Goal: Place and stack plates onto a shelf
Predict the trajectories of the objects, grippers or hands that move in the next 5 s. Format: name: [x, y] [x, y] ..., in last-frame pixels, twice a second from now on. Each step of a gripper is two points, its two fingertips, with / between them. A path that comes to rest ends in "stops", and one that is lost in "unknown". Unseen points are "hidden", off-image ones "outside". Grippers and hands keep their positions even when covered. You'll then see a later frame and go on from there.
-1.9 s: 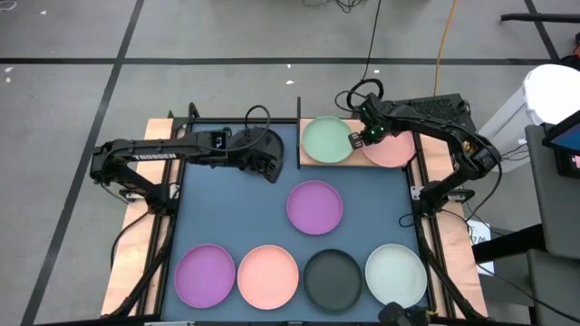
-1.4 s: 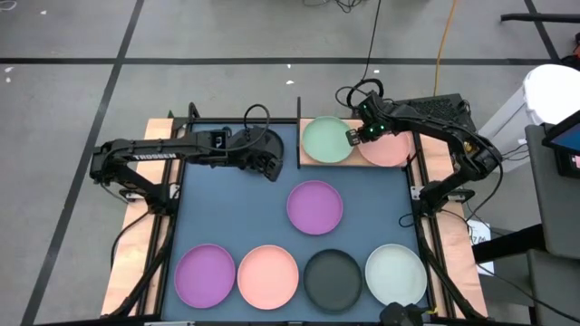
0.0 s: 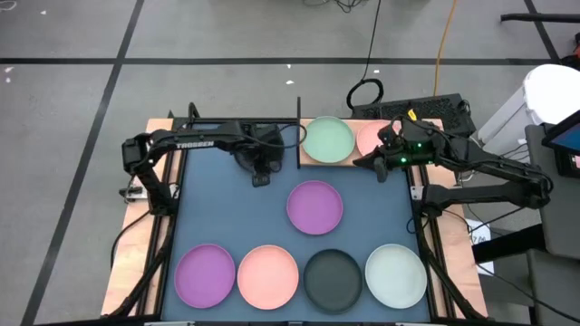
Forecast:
black plate: [258, 150] [258, 150] [258, 150] [258, 150] [258, 150] [258, 150] [258, 147] [260, 130] [253, 72] [264, 52] [274, 36]
robot's left gripper: [267, 163]/[268, 173] [263, 168]/[264, 178] [251, 161]/[254, 170] [223, 136]/[232, 137] [227, 140]/[236, 139] [229, 145]/[237, 144] [237, 150]/[239, 150] [239, 132]/[239, 132] [223, 65]/[224, 65] [236, 46]/[236, 46] [245, 35]/[245, 35]

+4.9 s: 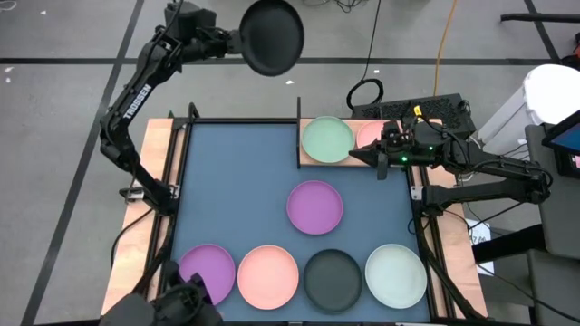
black plate: [271, 37] [286, 29] [318, 54] [337, 100] [339, 122] [334, 126] [329, 127] [326, 128] [326, 139] [326, 144] [326, 144]
robot's left gripper: [243, 39]/[243, 39] [260, 32]/[261, 32] [292, 56]/[292, 56] [316, 90]/[316, 91] [318, 109]/[318, 109] [320, 106]/[320, 107] [313, 106]/[314, 107] [313, 106]/[315, 108] [317, 114]/[318, 115] [319, 115]/[320, 117] [316, 139]/[317, 141]
robot's right gripper: [349, 152]/[349, 152] [349, 151]/[349, 151] [358, 147]/[358, 147] [362, 144]/[362, 144] [362, 144]/[362, 144] [362, 146]/[362, 146] [362, 146]/[362, 146] [362, 146]/[362, 146] [363, 146]/[363, 146] [361, 156]/[361, 156] [332, 175]/[332, 175]

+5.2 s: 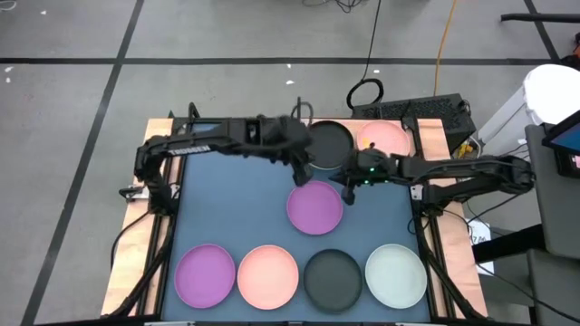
robot's left gripper: [314, 157]/[315, 160] [300, 185]/[301, 187] [288, 186]/[289, 188] [288, 186]/[289, 188] [288, 187]/[289, 188] [282, 193]/[284, 194] [269, 204]/[271, 206] [268, 212]/[270, 214] [267, 219]/[268, 220] stops
robot's right gripper: [328, 178]/[328, 178] [329, 173]/[329, 173] [330, 166]/[330, 166] [331, 161]/[331, 161] [339, 170]/[339, 170] [342, 187]/[342, 187] [348, 202]/[348, 202] [342, 212]/[343, 212] [345, 213]/[350, 213] [341, 213]/[349, 215] [338, 210]/[345, 212]

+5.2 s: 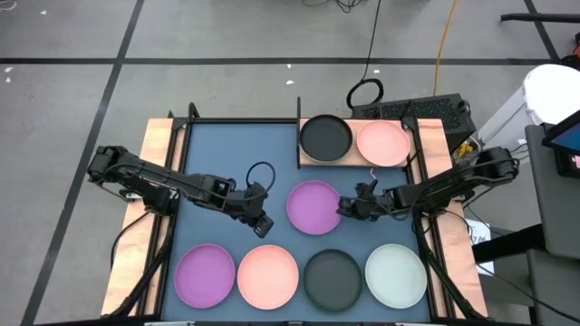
purple plate: [314, 207] [316, 208] [313, 208] [314, 195] [318, 174] [326, 152] [334, 127] [336, 110] [349, 110] [365, 113] [382, 119]
robot's left gripper: [267, 220]/[268, 221] [267, 220]/[269, 221] [266, 219]/[267, 221] [266, 219]/[267, 221] [263, 209]/[265, 210] [262, 203]/[263, 204] stops
robot's right gripper: [336, 211]/[341, 213] [337, 213]/[339, 213] [334, 212]/[334, 212] [334, 198]/[334, 198] [339, 180]/[339, 180] [354, 155]/[354, 155] [362, 132]/[362, 132] [365, 110]/[365, 110] [377, 103]/[377, 103] [391, 102]/[391, 102] [405, 103]/[405, 103]

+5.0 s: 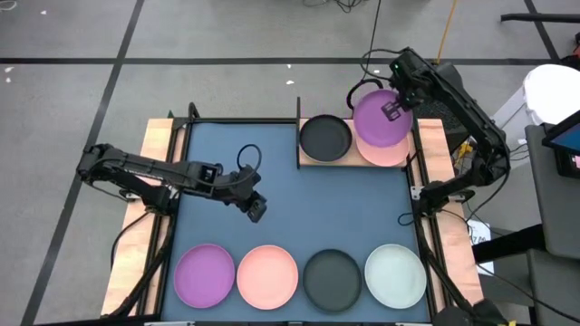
purple plate: [382, 119] [386, 127] [387, 130] [386, 132] [387, 138] stops
robot's left gripper: [265, 199]/[266, 201] [265, 192]/[267, 193] stops
robot's right gripper: [405, 103]/[405, 103] [404, 110]/[404, 110] [401, 108]/[401, 108] [396, 108]/[396, 108] [394, 117]/[394, 117] [394, 114]/[395, 111] [385, 129]/[389, 123] [381, 166]/[381, 166] [393, 180]/[393, 180] [388, 172]/[388, 172] [381, 168]/[381, 168]

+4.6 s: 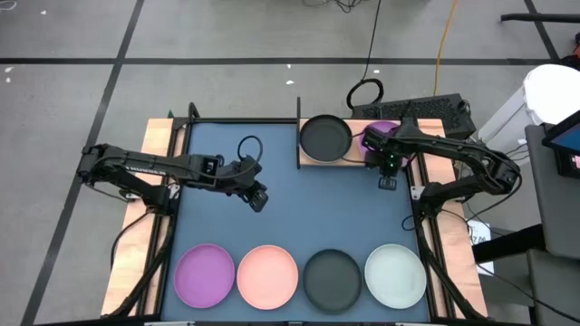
robot's left gripper: [265, 187]/[267, 189] [265, 187]/[267, 189] [265, 187]/[267, 189] [266, 186]/[268, 188] [269, 192]/[270, 193] [269, 192]/[270, 193] [269, 192]/[270, 193] [261, 206]/[262, 208] [251, 217]/[255, 225] [246, 228]/[250, 237] [243, 237]/[246, 247]
robot's right gripper: [386, 172]/[386, 172] [380, 167]/[380, 167] [380, 169]/[380, 169] [379, 154]/[379, 154] [374, 149]/[374, 149] [368, 148]/[368, 148] [366, 145]/[366, 145] [372, 145]/[372, 145] [364, 159]/[364, 159] [357, 177]/[357, 177] [357, 189]/[357, 189]

